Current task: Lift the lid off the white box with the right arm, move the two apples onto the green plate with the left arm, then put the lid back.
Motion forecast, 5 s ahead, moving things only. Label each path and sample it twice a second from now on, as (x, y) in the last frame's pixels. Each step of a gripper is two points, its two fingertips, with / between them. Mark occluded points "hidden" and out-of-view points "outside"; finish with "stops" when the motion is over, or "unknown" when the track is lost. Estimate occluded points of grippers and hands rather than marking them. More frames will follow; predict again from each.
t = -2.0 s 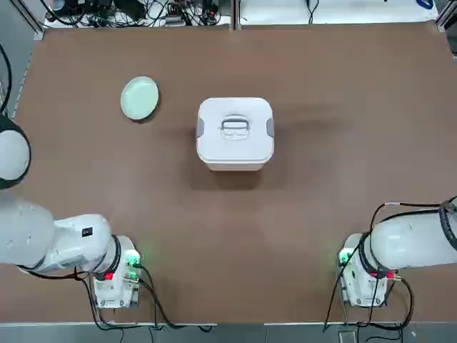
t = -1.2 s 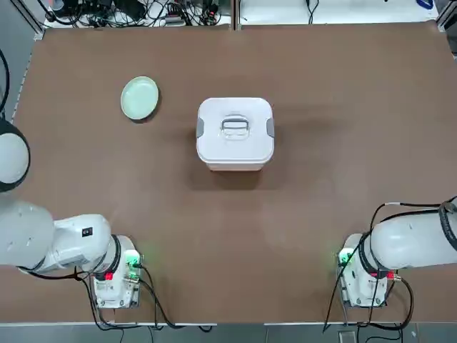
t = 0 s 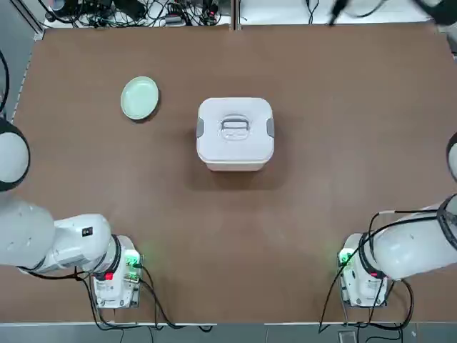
white lid with handle: (235, 130) (235, 130) (235, 130) (235, 130) (235, 130) (235, 130) (235, 130) (235, 130) (243, 119) (268, 100) (296, 79)
right gripper: (330, 26)/(333, 21) (255, 83)/(257, 77) (246, 104)/(248, 97) (238, 125)/(239, 117) (236, 129)/(237, 121) (235, 128)/(236, 121) (235, 127)/(236, 122) (234, 126)/(235, 122) (242, 113)/(243, 109) (268, 94)/(269, 90) (299, 73)/(300, 69)

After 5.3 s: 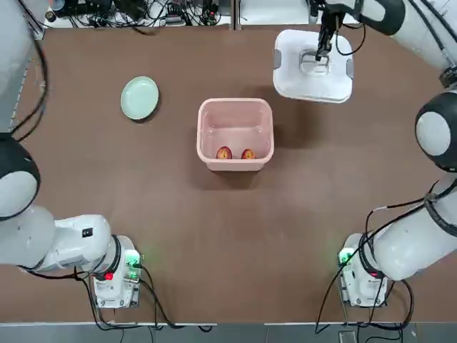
white lid with handle: (313, 66) (319, 75) (322, 80) (324, 81) stops
red-yellow apple: (248, 156) (248, 156) (248, 156) (248, 156) (248, 156) hidden (248, 154) (245, 142) (213, 108) (161, 87) (126, 89)
left gripper: outside (208, 102)/(233, 102) (218, 118)/(241, 118) (232, 138)/(253, 137) (240, 152)/(259, 151) (241, 159)/(259, 158) (241, 157)/(258, 157) (238, 142)/(254, 142) (205, 107)/(222, 106) (154, 88)/(170, 85) (120, 91)/(134, 87)
right gripper: (318, 61)/(318, 57) (323, 68)/(324, 65) (326, 73)/(327, 69) (329, 74)/(329, 70) stops

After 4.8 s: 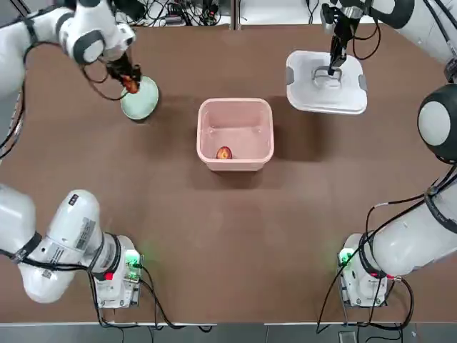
red-yellow apple: (130, 84) (124, 93) (133, 91) (133, 91) (133, 91) (133, 91) (133, 91) (133, 91) hidden hidden hidden
left gripper: (124, 86)/(138, 81) (118, 95)/(132, 92) (126, 92)/(140, 89) (145, 92)/(162, 89) (164, 92)/(184, 90) (182, 91)/(206, 90) (195, 118)/(218, 117) (209, 145)/(230, 144) (213, 151)/(233, 150) stops

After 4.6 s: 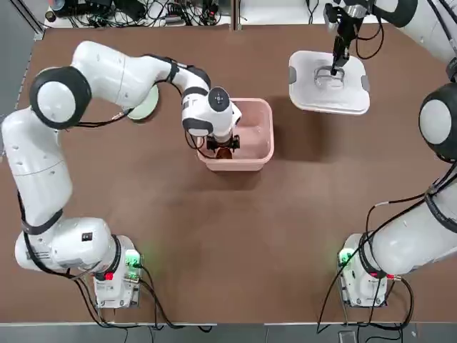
white lid with handle: (329, 82) (328, 82) (327, 83) (322, 84) (310, 89) (290, 103) (268, 115) (253, 122) (246, 126) (242, 127) (238, 131)
dark red apple: (224, 155) (224, 153) (224, 151) (219, 123) (197, 85) (171, 69) (160, 71) (155, 74) (149, 79) (143, 88) (141, 94)
left gripper: (215, 154)/(233, 154) (216, 152)/(233, 152) (216, 150)/(232, 149) (211, 121)/(228, 120) (189, 83)/(207, 82) (163, 68)/(181, 66) (152, 70)/(169, 68) (147, 73)/(164, 71) (141, 79)/(158, 77) (136, 88)/(151, 85) (133, 94)/(149, 91)
right gripper: (333, 75)/(334, 71) (333, 75)/(333, 72) (332, 76)/(332, 72) (326, 76)/(327, 73) (314, 82)/(315, 78) (293, 95)/(294, 92) (271, 108)/(272, 105) (257, 116)/(258, 112) (250, 120)/(251, 116) (245, 122)/(246, 119) (241, 126)/(242, 122)

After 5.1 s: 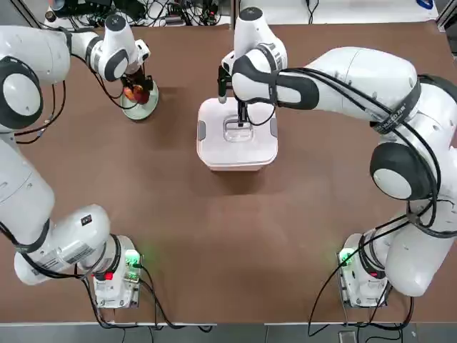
left gripper: (134, 94)/(149, 91) (136, 96)/(154, 94) (128, 75)/(148, 75) (114, 46)/(137, 47) (98, 23)/(123, 25) (86, 16)/(112, 18) (80, 16)/(105, 17) (81, 16)/(106, 18) (82, 17)/(107, 18) (82, 17)/(107, 19) (86, 20)/(111, 20)
right gripper: (241, 126)/(241, 123) (239, 127)/(240, 124) (238, 126)/(238, 122) (237, 126)/(238, 121) (237, 127)/(238, 121) (237, 129)/(238, 121) (239, 129)/(240, 119) (250, 110)/(251, 101) (261, 91)/(263, 83) (289, 60)/(291, 53) (325, 29)/(327, 22)

